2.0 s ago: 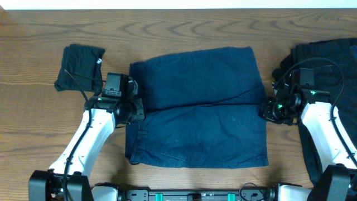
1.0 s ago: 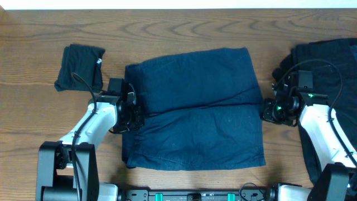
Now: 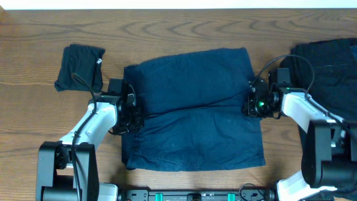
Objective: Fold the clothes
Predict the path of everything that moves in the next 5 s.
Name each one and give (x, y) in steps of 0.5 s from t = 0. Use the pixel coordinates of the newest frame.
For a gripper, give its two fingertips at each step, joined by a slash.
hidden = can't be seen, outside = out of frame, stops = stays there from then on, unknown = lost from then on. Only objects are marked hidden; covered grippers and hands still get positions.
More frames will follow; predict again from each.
navy blue shorts: (194, 112) (195, 108) (196, 104) (198, 100) (201, 100) stops
robot's left gripper: (139, 127)/(139, 127) (137, 123)/(138, 123) (138, 116)/(139, 116) (142, 100)/(142, 100) (134, 92)/(140, 92) (150, 91)/(150, 91) (161, 97)/(162, 97) stops
robot's right gripper: (243, 110)/(243, 110) (248, 108)/(248, 108) (251, 106)/(252, 107) (250, 103)/(256, 105) (250, 99)/(264, 104) (249, 101)/(251, 101) (201, 89)/(201, 89) (190, 104)/(190, 104) (201, 106)/(201, 106) (225, 104)/(226, 105) (261, 110)/(264, 111)

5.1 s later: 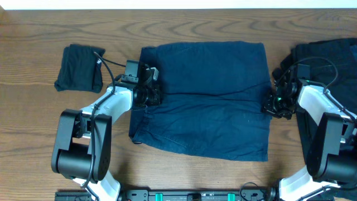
robot's left gripper: (162, 98)/(162, 97) (151, 97)/(151, 96) (147, 130)/(148, 130) (145, 146)/(145, 145) (144, 144)/(145, 144) (146, 122)/(146, 122) (147, 128)/(147, 127) (146, 132)/(146, 132) (141, 131)/(141, 131) (140, 135)/(143, 135) (140, 134)/(143, 134)
robot's right gripper: (263, 110)/(266, 111) (259, 107)/(265, 109) (250, 112)/(255, 113) (252, 119)/(258, 121) (251, 116)/(260, 119) (258, 92)/(270, 95) (261, 92)/(273, 95) (258, 101)/(271, 104) (253, 115)/(270, 118) (248, 142)/(265, 147) (247, 150)/(263, 158)

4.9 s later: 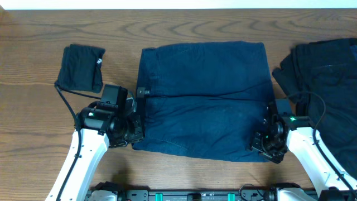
robot's right gripper: (247, 149)/(263, 157) (250, 149)/(268, 161) (249, 153)/(271, 167) (253, 147)/(272, 161) (254, 151)/(274, 167) (254, 147)/(269, 161) (258, 149)/(264, 154) (249, 147)/(263, 160) (248, 155)/(263, 168) (253, 150)/(266, 164) (263, 143)/(271, 152)

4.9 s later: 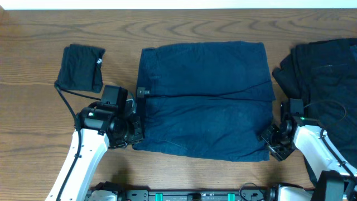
robot's right gripper: (261, 141)/(272, 153) (266, 145)/(270, 149) (258, 139)/(267, 149) (260, 148)/(260, 148) (250, 142)/(262, 155) (254, 155)/(272, 170) (256, 153)/(269, 165) (260, 154)/(264, 158) (258, 153)/(264, 159) (256, 152)/(271, 166) (252, 152)/(267, 167)

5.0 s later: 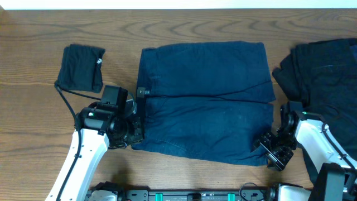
robot's left gripper: (139, 136)/(143, 136) (139, 136)/(143, 136) (139, 136)/(143, 136) (139, 136)/(143, 136) (137, 137)/(145, 135) (134, 141)/(147, 137) (136, 151)/(148, 143) (132, 150)/(143, 141) (135, 149)/(144, 141) (139, 155)/(140, 154) (136, 155)/(137, 154)
robot's right gripper: (252, 152)/(267, 167) (252, 155)/(267, 170) (251, 143)/(264, 158) (252, 154)/(260, 162) (256, 158)/(256, 158) (255, 157)/(255, 157) (254, 154)/(254, 154) (254, 152)/(254, 152) (254, 152)/(254, 152) (254, 156)/(254, 156) (262, 139)/(262, 139)

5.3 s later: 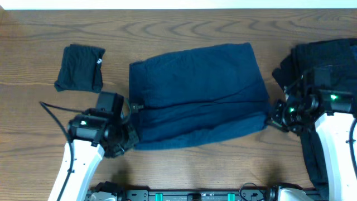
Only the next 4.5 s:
navy blue shorts: (199, 97) (199, 92) (199, 86) (200, 81) (200, 79) (199, 78) (199, 78) (199, 81) (199, 90) (199, 95)
robot's left gripper: (133, 141)/(134, 141) (132, 98)/(133, 98) (139, 69)/(139, 68) (137, 68)/(137, 68) (135, 72)/(136, 72) (126, 61)/(138, 56) (154, 88)/(154, 88) (155, 100)/(156, 100) (153, 112)/(154, 112) (155, 86)/(155, 86)
robot's right gripper: (266, 120)/(266, 120) (270, 82)/(270, 82) (256, 63)/(256, 63) (247, 58)/(247, 58) (242, 50)/(249, 53) (242, 54)/(261, 59) (237, 78)/(237, 78) (240, 103)/(240, 103) (244, 120)/(244, 120) (237, 84)/(237, 84)

